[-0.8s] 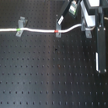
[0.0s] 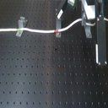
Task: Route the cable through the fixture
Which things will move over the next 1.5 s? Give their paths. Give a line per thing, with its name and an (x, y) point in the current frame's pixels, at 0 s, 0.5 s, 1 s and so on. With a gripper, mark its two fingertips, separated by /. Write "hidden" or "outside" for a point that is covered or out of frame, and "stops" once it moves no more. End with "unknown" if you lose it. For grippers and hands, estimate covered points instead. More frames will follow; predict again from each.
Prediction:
white cable: (55, 31) (57, 28) (57, 31) (54, 31)
robot gripper: (84, 25)/(84, 22) (85, 23)/(86, 20) (85, 22)/(85, 19) (80, 22)/(81, 19)

